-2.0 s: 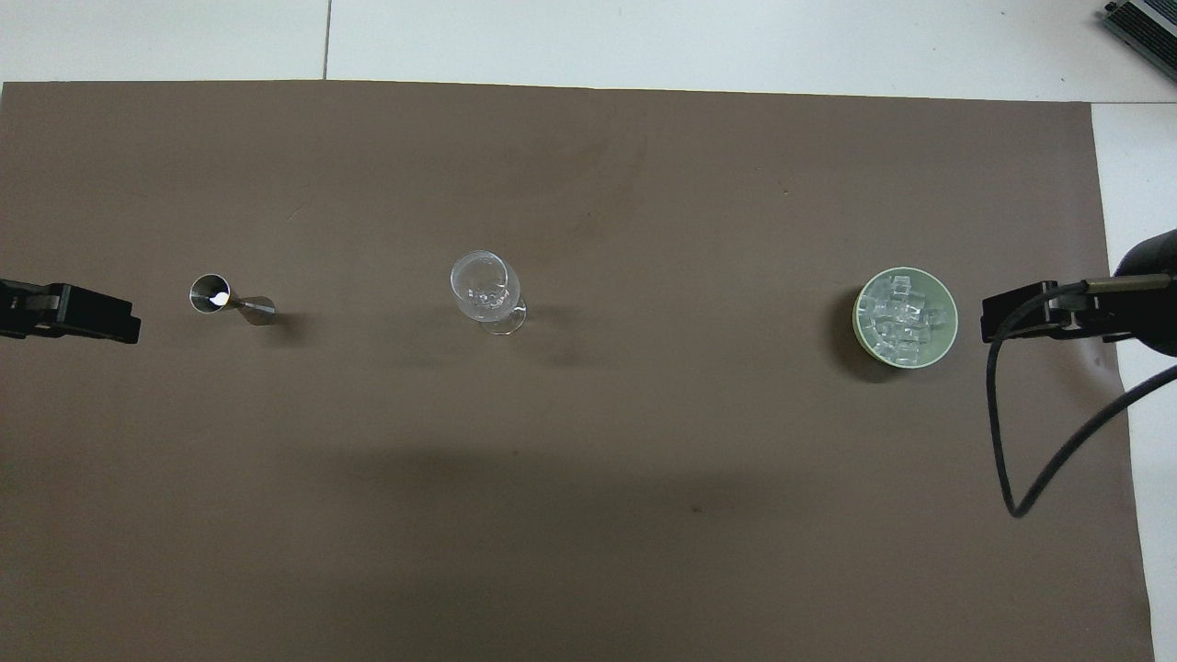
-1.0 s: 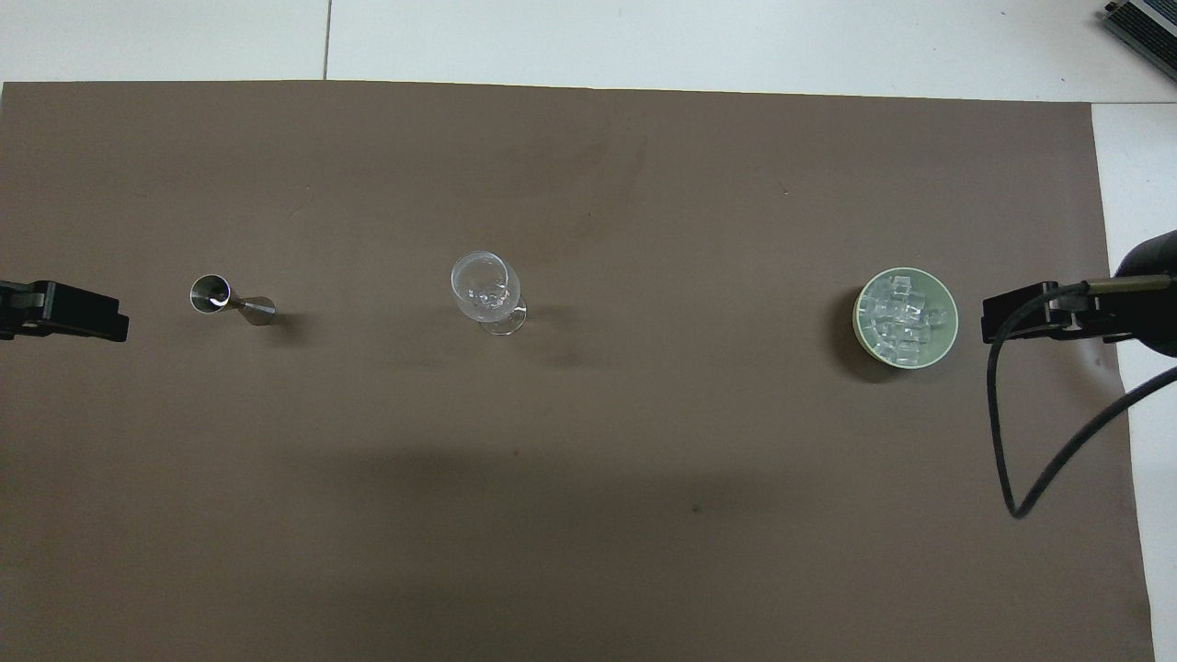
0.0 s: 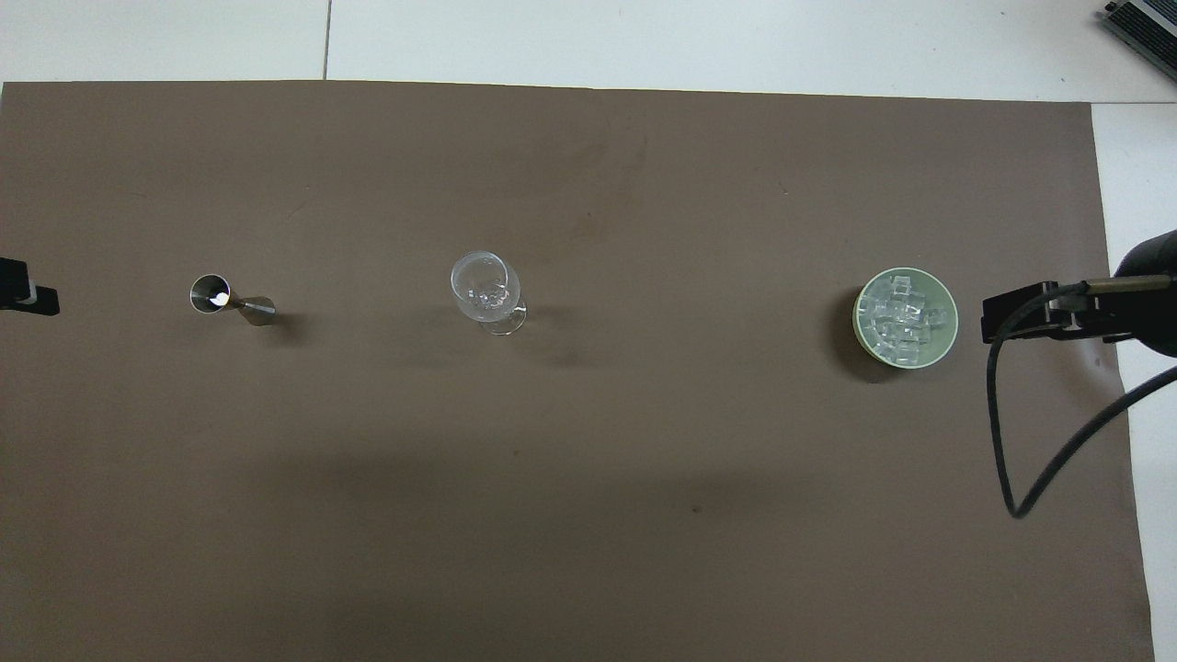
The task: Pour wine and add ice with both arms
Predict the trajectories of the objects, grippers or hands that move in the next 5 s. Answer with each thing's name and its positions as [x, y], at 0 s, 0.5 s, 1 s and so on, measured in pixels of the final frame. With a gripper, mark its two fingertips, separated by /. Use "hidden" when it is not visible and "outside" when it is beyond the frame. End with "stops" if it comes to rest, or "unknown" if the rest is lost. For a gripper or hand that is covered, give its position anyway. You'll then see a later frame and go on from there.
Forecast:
robot's left gripper: [22, 308]/outside [31, 320]/outside [75, 326]/[54, 403] [96, 330]/[97, 409] [124, 303]/[134, 374] [138, 284]/[152, 352] [177, 268]/[190, 334] [192, 265]/[206, 331] [198, 266]/[212, 330] stops

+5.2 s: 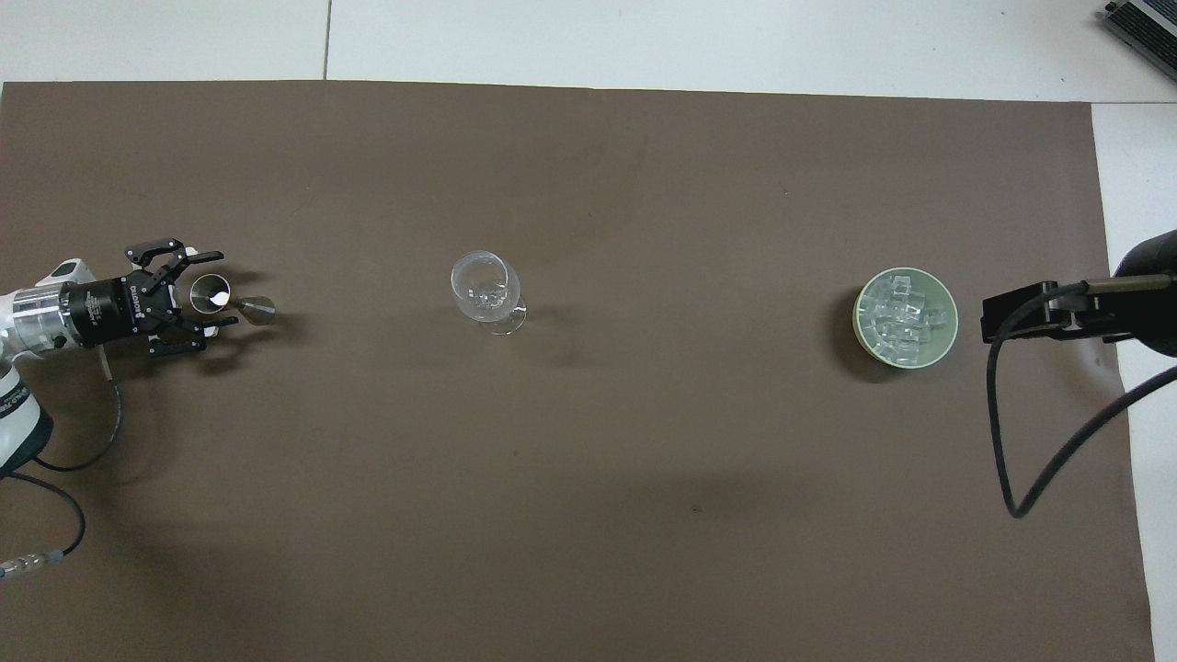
metal jigger: [232, 302] [232, 300] [232, 300] [232, 300] [232, 300] [232, 300] [232, 298] [232, 296] [234, 298] [233, 294] [237, 276]
robot's left gripper: [206, 260]/[220, 320] [217, 265]/[229, 316] [221, 270]/[231, 315] [226, 277]/[234, 315] [223, 279]/[231, 317] [223, 284]/[229, 317] [224, 288]/[229, 314] [227, 291]/[231, 311] [229, 295]/[232, 310] [229, 295]/[232, 309] [230, 278]/[232, 293]

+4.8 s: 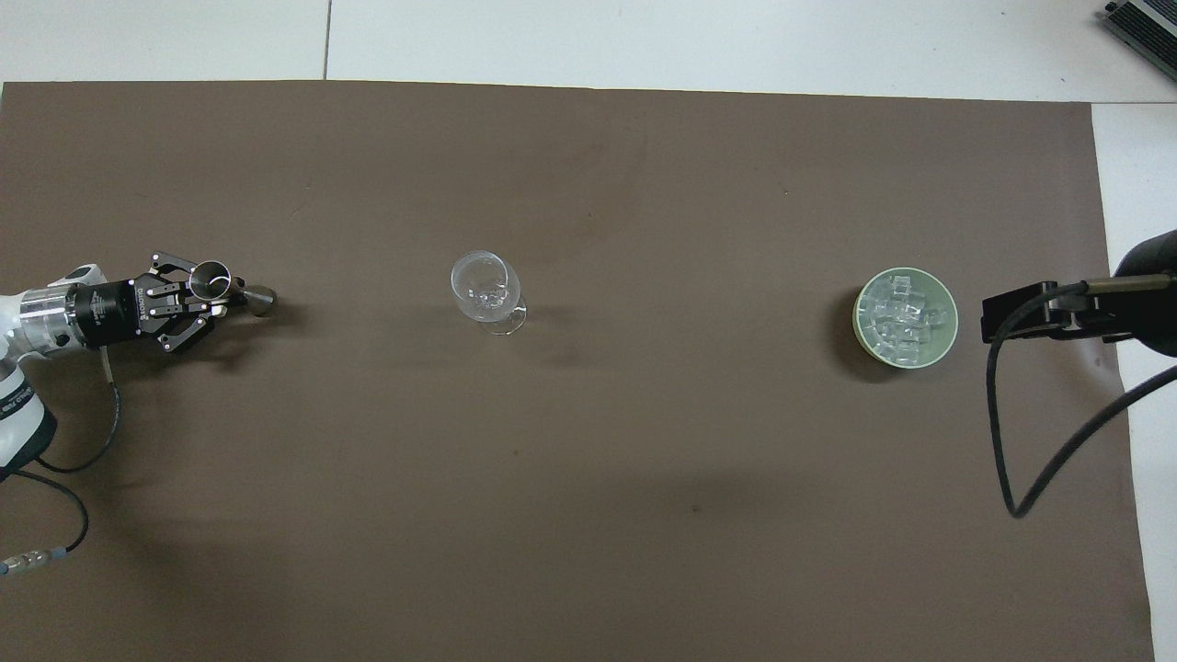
metal jigger: [232, 289] [246, 253] [268, 217] [295, 205] [331, 210] [372, 219] [403, 227] [417, 234] [418, 243] stops
robot's left gripper: [226, 287]/[228, 302] [237, 253]/[239, 268] [258, 208]/[261, 224] [286, 204]/[290, 221] [317, 204]/[322, 221] [352, 216]/[358, 234] [377, 223]/[383, 241] [388, 225]/[394, 243] stops

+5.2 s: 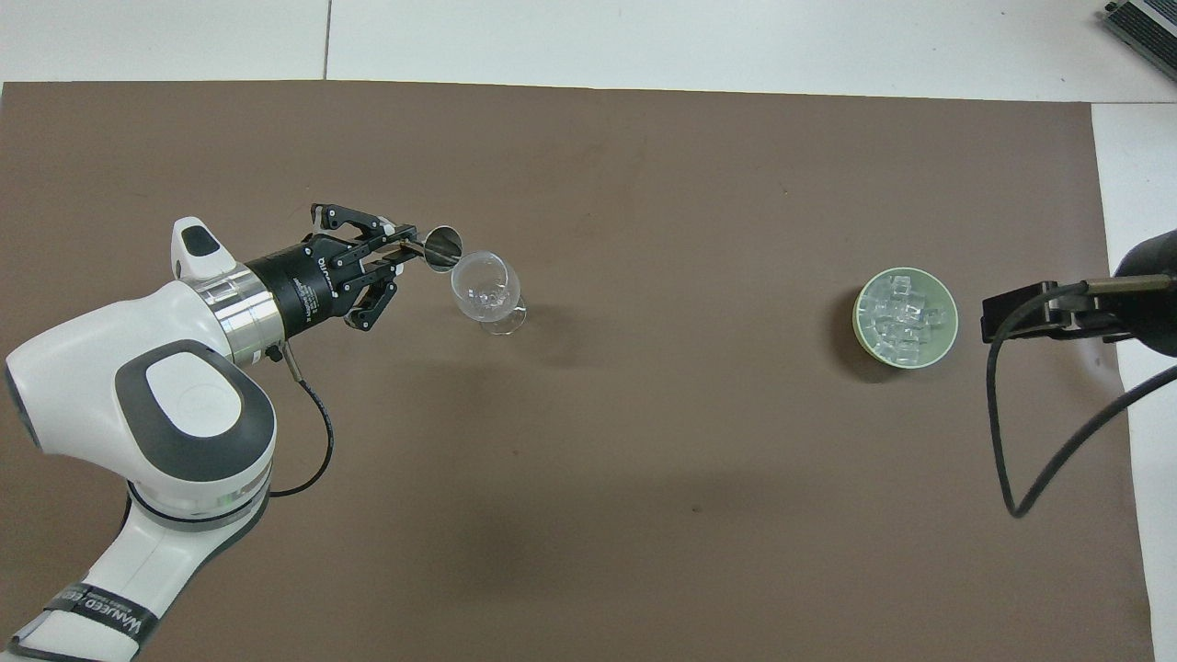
robot's left gripper: [395, 229]/[399, 246] [394, 228]/[398, 245] [399, 228]/[403, 245] [403, 229]/[405, 246] [402, 228]/[403, 244] [408, 228]/[408, 243] [403, 224]/[401, 238] [419, 227]/[416, 240] stops

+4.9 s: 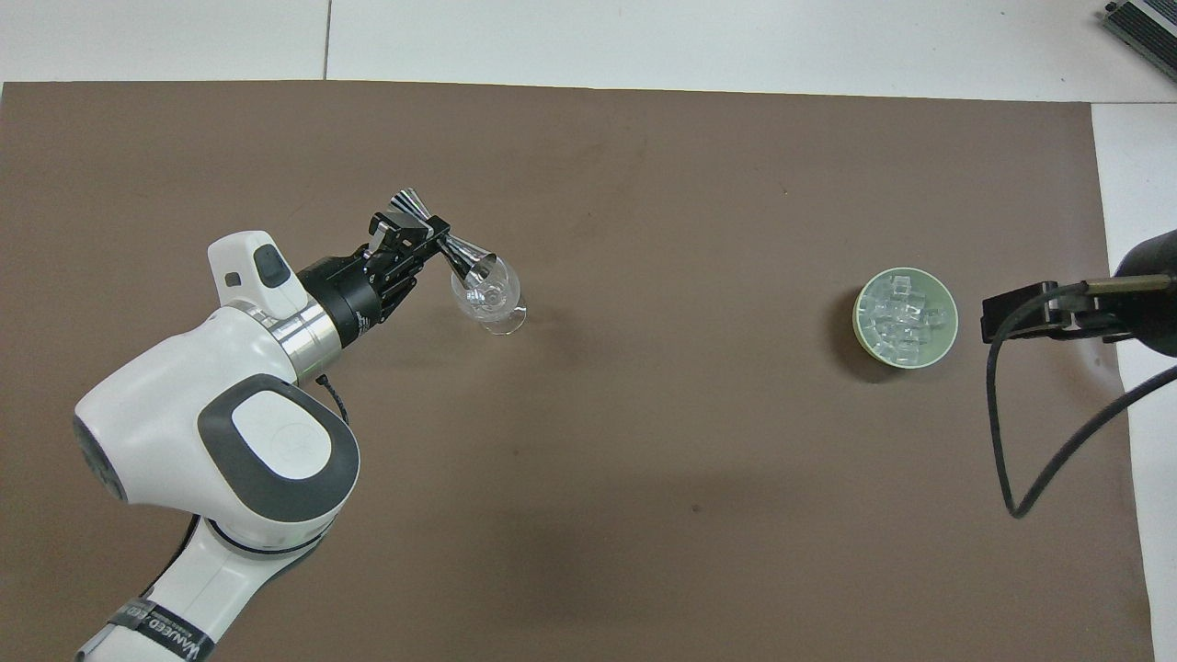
metal jigger: [443, 235] [334, 241] [205, 282] [182, 295] [195, 304] [204, 308] [212, 312] [219, 314] stops
robot's left gripper: [426, 222]/[423, 236] [316, 224]/[320, 242] [190, 276]/[197, 293] [175, 290]/[180, 306] [188, 299]/[192, 314] [198, 304]/[202, 319] [206, 307]/[209, 322] [212, 309]/[215, 324] stops
robot's right gripper: [1105, 329]/[991, 330] [1109, 329]/[995, 329] [1114, 328]/[1001, 328] [1106, 308]/[1001, 307] [1032, 320]/[944, 319] [961, 323]/[889, 324] [949, 336]/[889, 338] [935, 344]/[887, 346] [924, 349]/[882, 353] [910, 351]/[892, 353] [921, 343]/[901, 345]

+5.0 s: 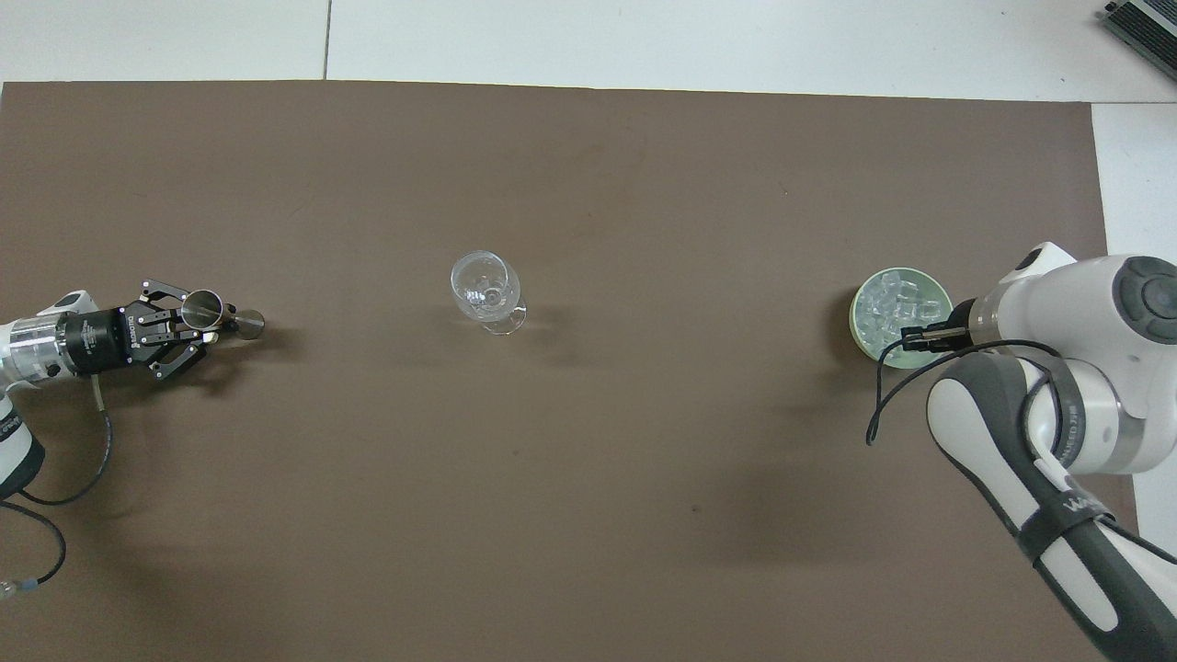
clear ice cube: [901, 336] hidden hidden hidden hidden hidden hidden hidden hidden hidden [486, 296]
robot's left gripper: [217, 313]/[220, 328] [219, 313]/[221, 328] [217, 309]/[221, 332] [202, 295]/[209, 352] [169, 292]/[168, 360] [90, 269]/[78, 341] [49, 243]/[8, 313] [49, 243]/outside [101, 245]/outside [110, 251]/outside [99, 286]/outside
robot's right gripper: [923, 342]/[903, 344] [933, 323]/[912, 325] [827, 275]/[805, 274] [669, 222]/[645, 217] [540, 252]/[515, 246] [505, 258]/[481, 253] [485, 274]/[461, 270] [489, 270]/[465, 267] [490, 270]/[463, 266] [491, 270]/[462, 265] [556, 259]/[516, 252]

